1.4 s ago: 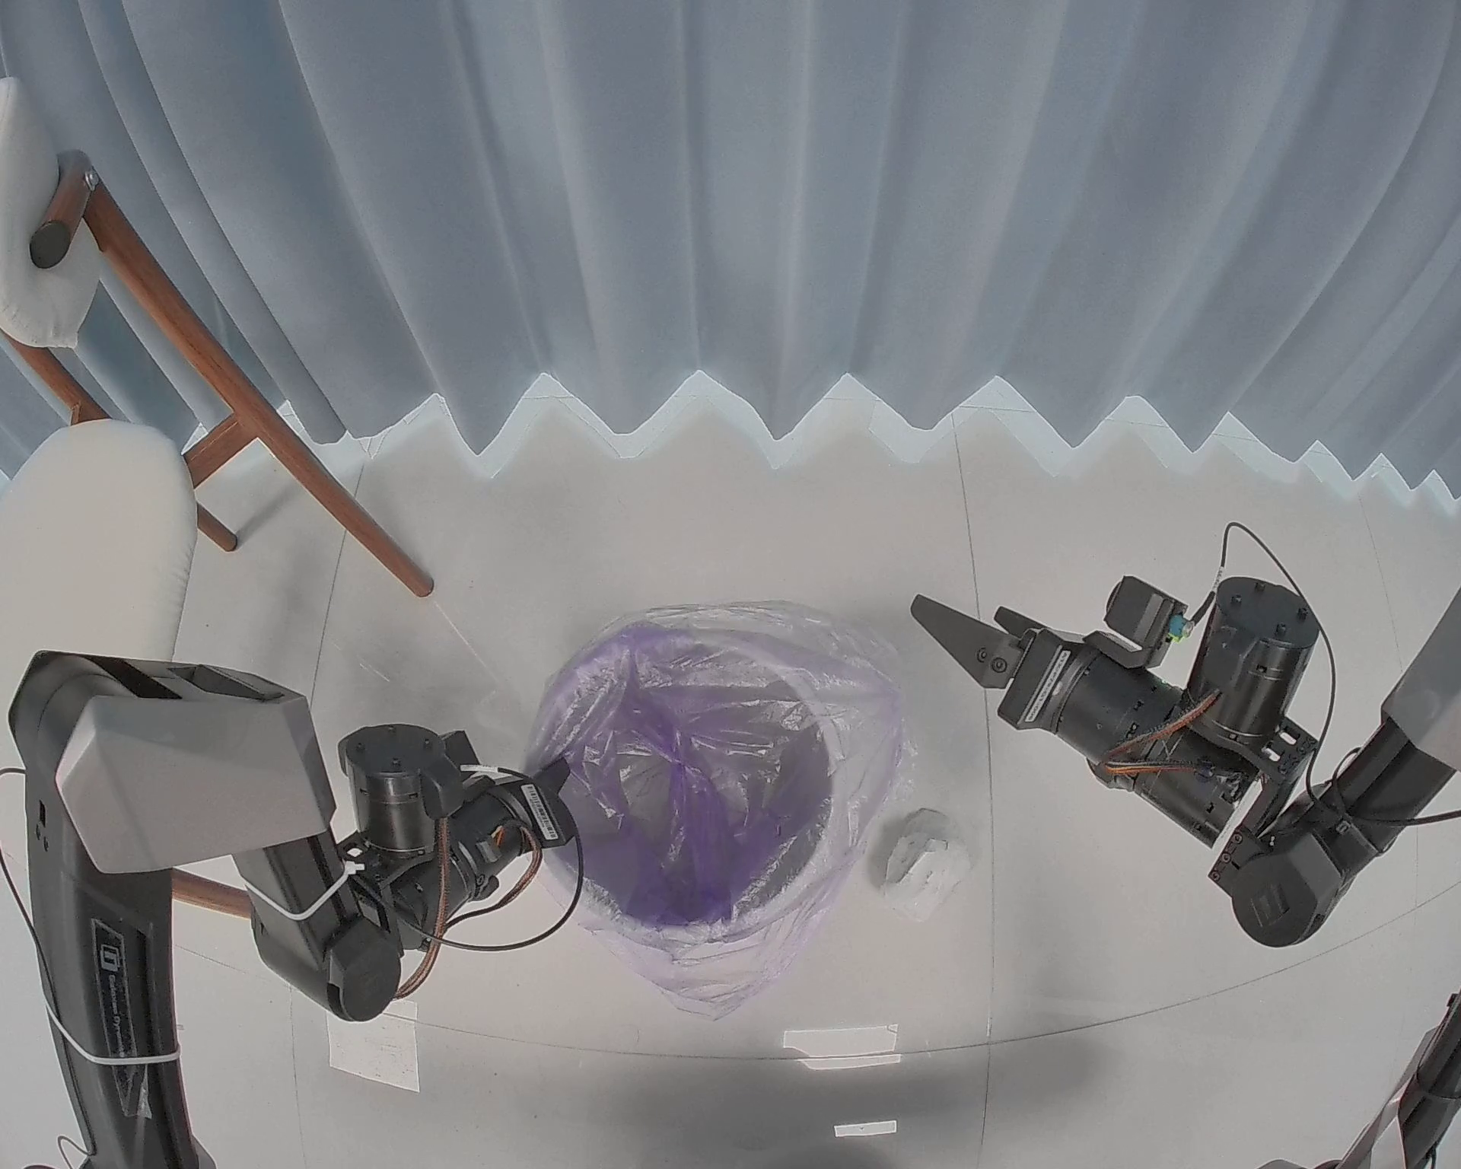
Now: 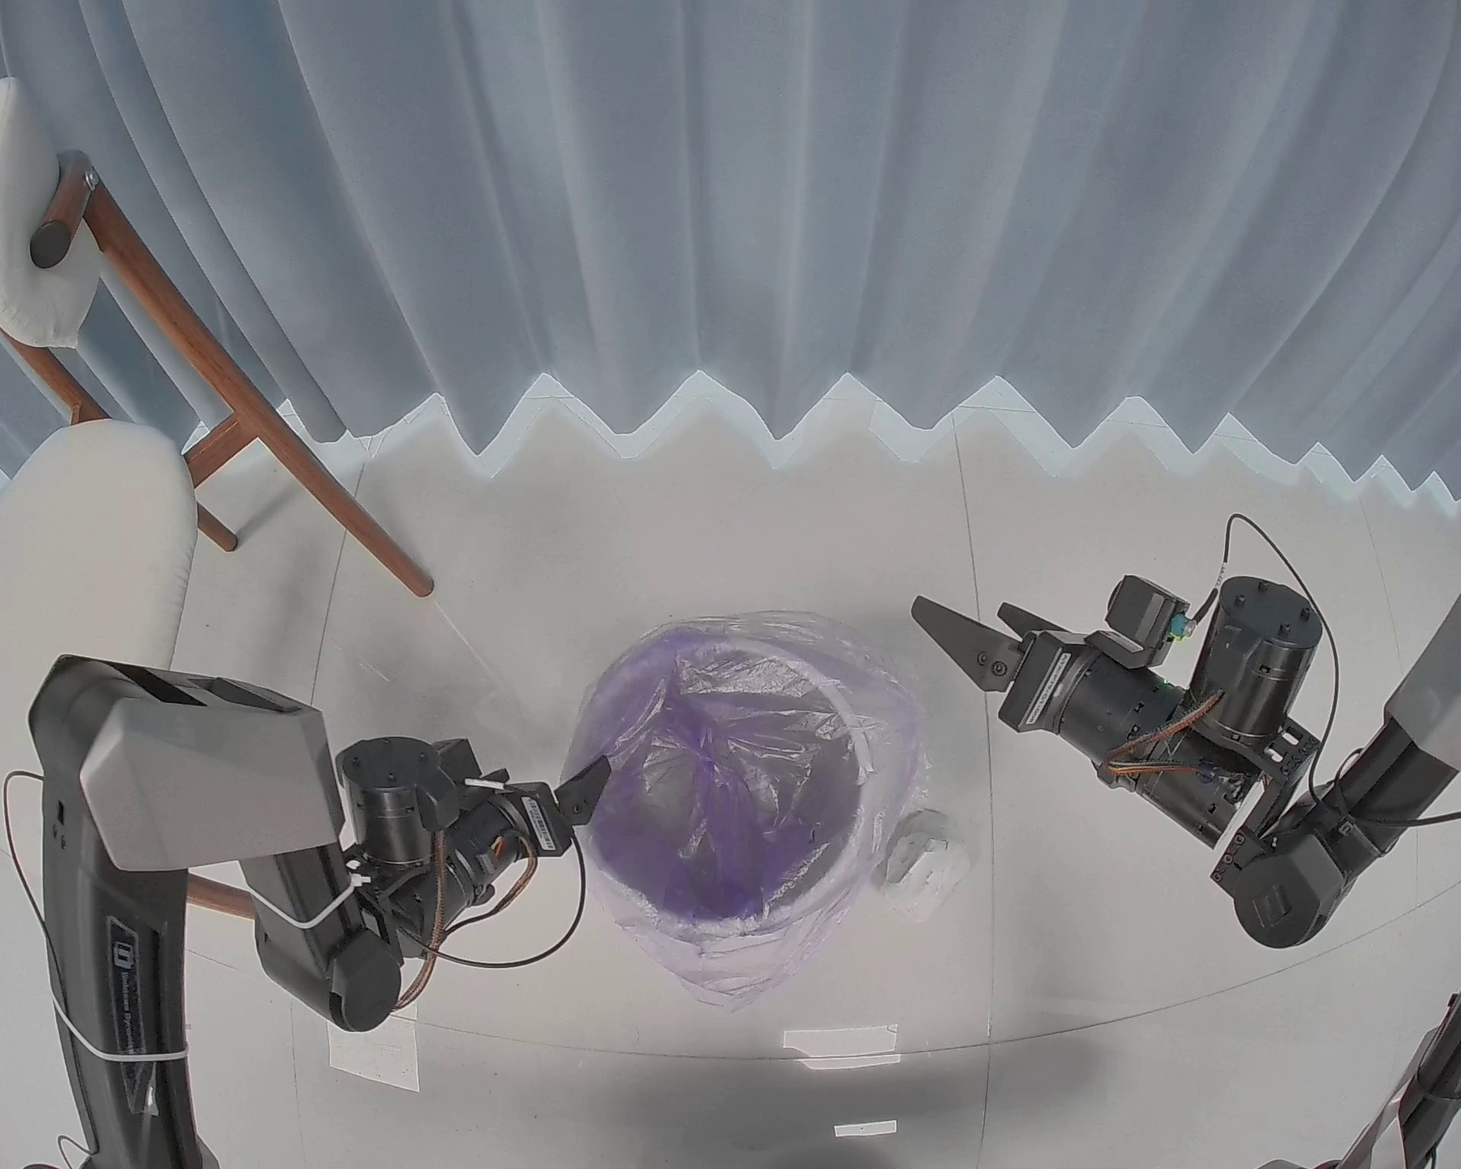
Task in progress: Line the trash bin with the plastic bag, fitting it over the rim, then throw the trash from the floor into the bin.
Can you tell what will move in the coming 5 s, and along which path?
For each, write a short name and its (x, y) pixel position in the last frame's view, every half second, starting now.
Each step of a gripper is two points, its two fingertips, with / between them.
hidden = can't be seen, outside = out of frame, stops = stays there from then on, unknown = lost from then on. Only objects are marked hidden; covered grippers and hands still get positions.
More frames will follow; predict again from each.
purple plastic bag: (744, 797) (711, 795) (677, 794) (644, 792) (615, 797) (586, 803) (580, 804) (589, 756) (593, 711) stops
round trash bin: (728, 788) (693, 786) (658, 785) (623, 783) (593, 788) (563, 794) (557, 795) (566, 740) (571, 693) stops
crumpled white paper: (922, 863) (897, 863) (872, 863) (847, 863) (822, 868) (797, 873) (792, 874) (794, 820) hidden hidden (796, 771)
robot's left gripper: (507, 774)/(602, 765) (422, 535)/(524, 519) (324, 352)/(363, 301) (233, 330)/(255, 268) (226, 329)/(246, 268) (233, 345)/(257, 287) (240, 363)/(280, 325) stops
robot's right gripper: (923, 611)/(1005, 619) (933, 694)/(1021, 697) (961, 783)/(1057, 780) (934, 771)/(1026, 766) (842, 820)/(935, 806) (785, 856)/(876, 836) (755, 866)/(844, 845) (741, 845)/(831, 827) (733, 803)/(824, 788) (763, 800)/(814, 792) (797, 808)/(803, 807)

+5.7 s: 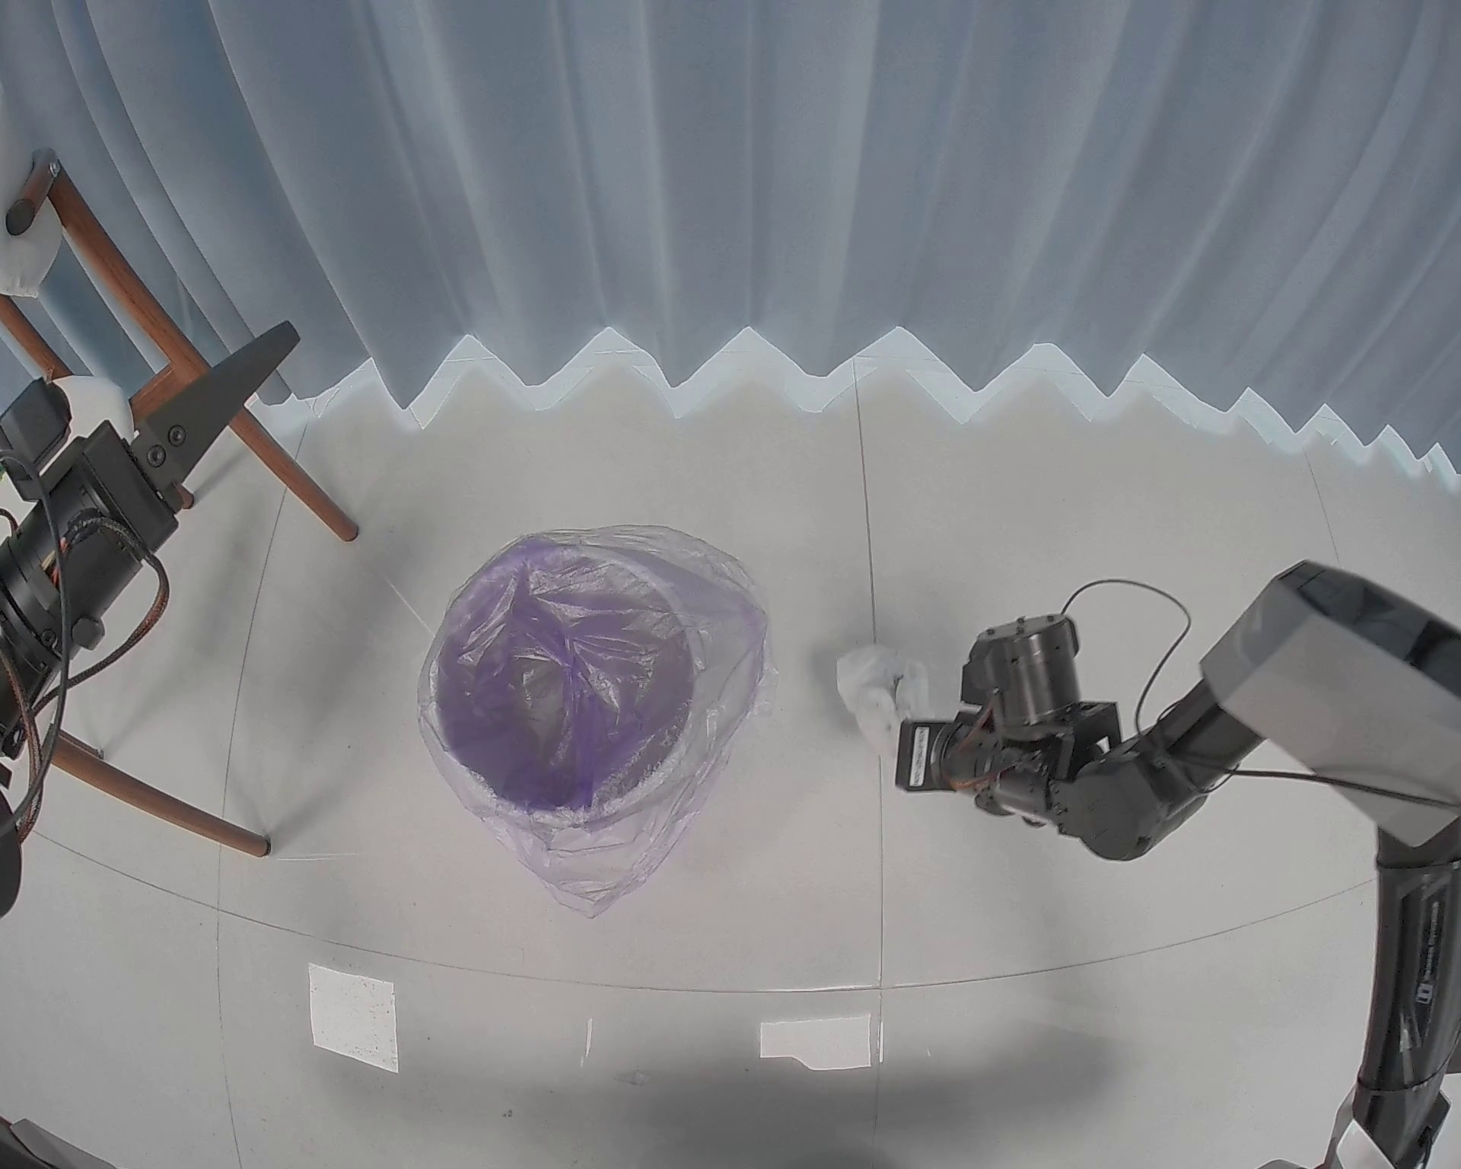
crumpled white paper: (881, 699) (806, 480) (726, 547) (646, 615) (580, 708) (587, 751) stops
robot's left gripper: (245, 378)/(285, 338) (248, 381)/(288, 342) (248, 389)/(295, 361) (268, 409)/(317, 385) (272, 415)/(323, 392) (272, 417)/(322, 394) (249, 424)/(299, 400) (97, 547)/(153, 525) (63, 805)/(134, 831) (122, 988)/(222, 1056) (185, 1024)/(274, 1101)
robot's right gripper: (909, 739)/(915, 739) (845, 543)/(851, 543) (639, 598)/(647, 597) (593, 710)/(599, 708) (569, 705)/(650, 682) (589, 648)/(698, 622) (883, 660)/(991, 633) (1191, 716)/(1280, 686) (1304, 893)/(1385, 843) (1336, 1004)/(1407, 933) (1352, 990)/(1431, 927)

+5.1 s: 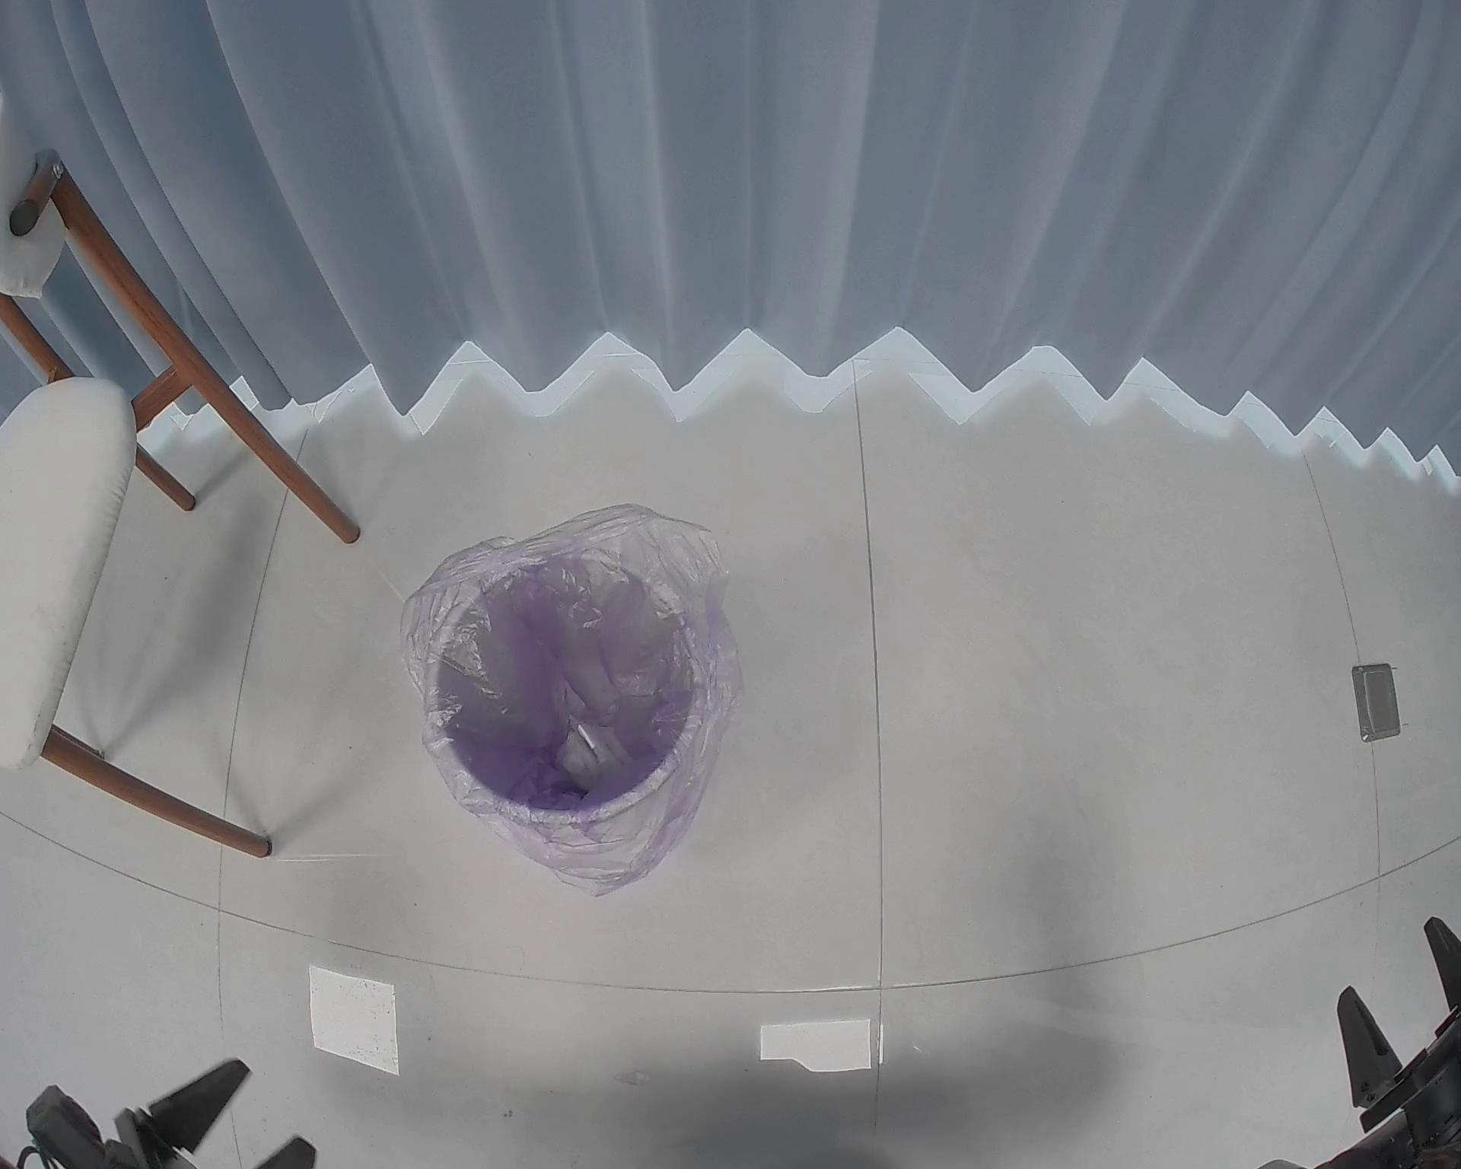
purple plastic bag: (575, 692) (575, 692) (575, 692) (575, 692) (575, 695) (573, 712) (620, 741) (667, 770) (715, 799) (802, 803) (888, 806)
round trash bin: (571, 687) (571, 687) (571, 687) (571, 687) (570, 691) (568, 708) (615, 740) (661, 772) (708, 804) (795, 809) (882, 814)
crumpled white paper: (587, 751) (587, 751) (587, 751) (587, 751) (587, 754) (587, 767) (631, 795) (675, 822) (719, 849) (792, 854) (865, 858)
robot's left gripper: (237, 1062)/(299, 1143) outside outside (158, 1011)/(189, 1081) outside/(87, 974) outside/(88, 980) (2, 971)/(88, 980) (8, 975)/(91, 981) outside/(93, 983) (9, 968)/(102, 986) (20, 971)/(106, 986)

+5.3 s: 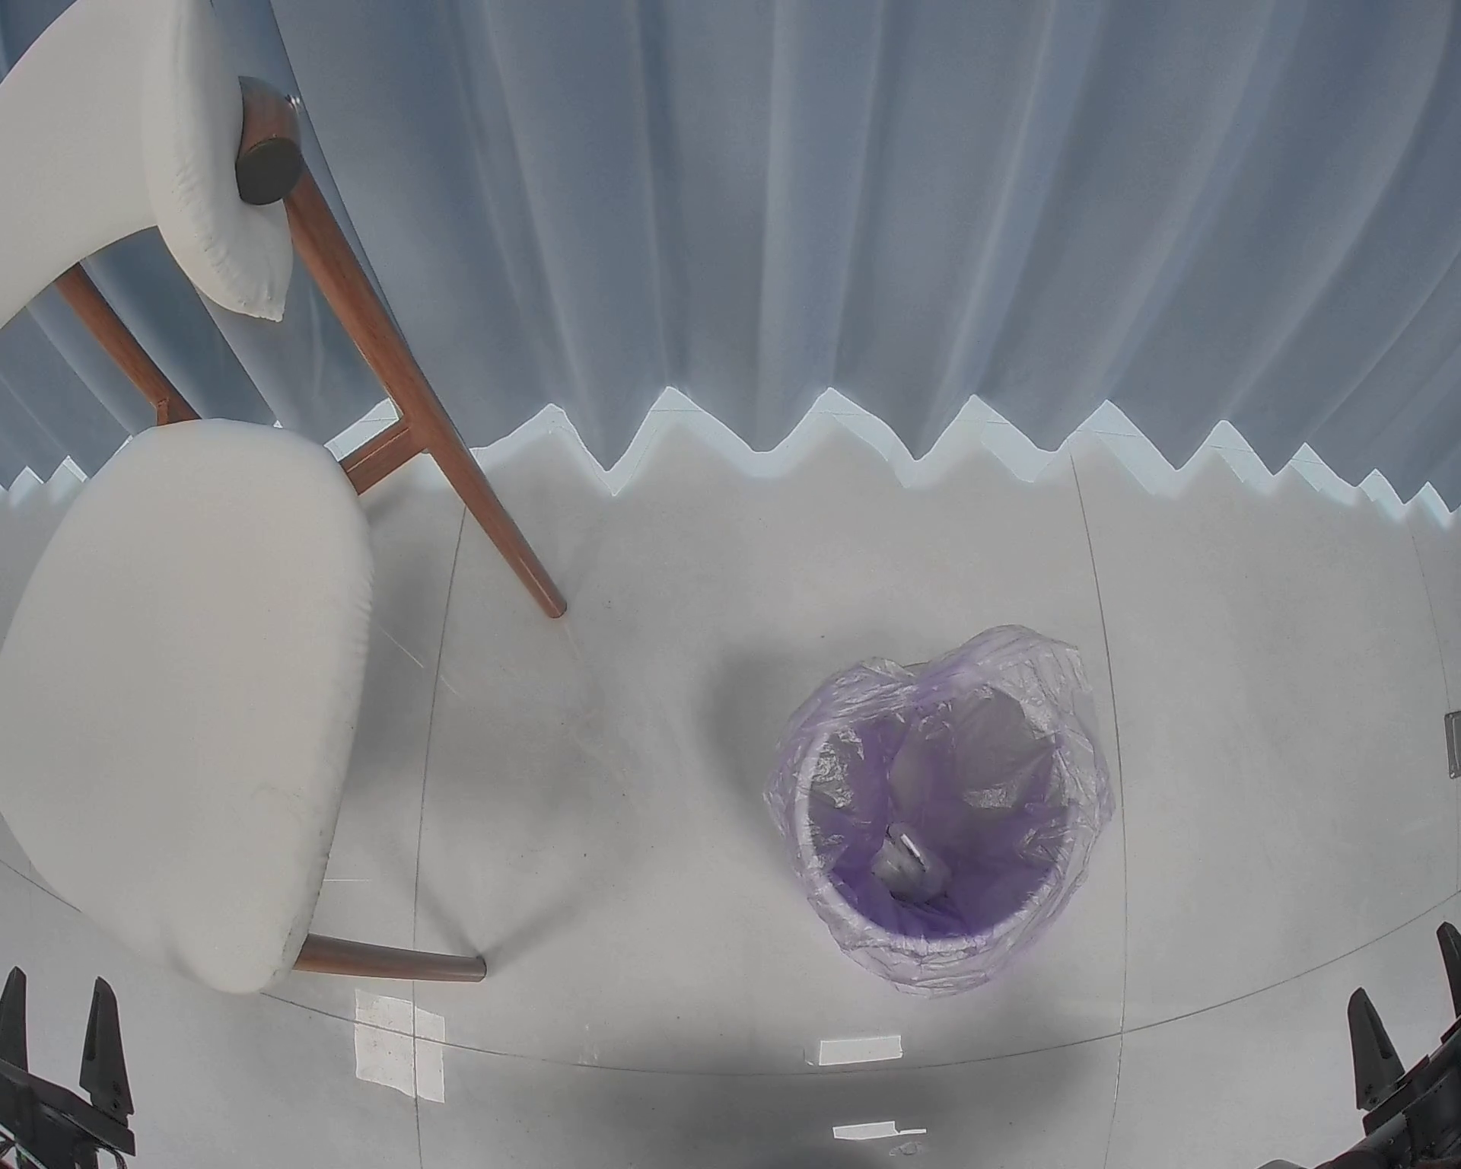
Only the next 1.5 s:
purple plastic bag: (941, 808) (936, 771) (932, 733) (929, 703)
round trash bin: (934, 817) (930, 777) (925, 736) (922, 703)
crumpled white paper: (909, 861) (905, 826) (900, 791) (897, 763)
robot's left gripper: (21, 972)/(105, 986) (21, 972)/(105, 986) (26, 972)/(116, 993) (72, 983)/(176, 1040)

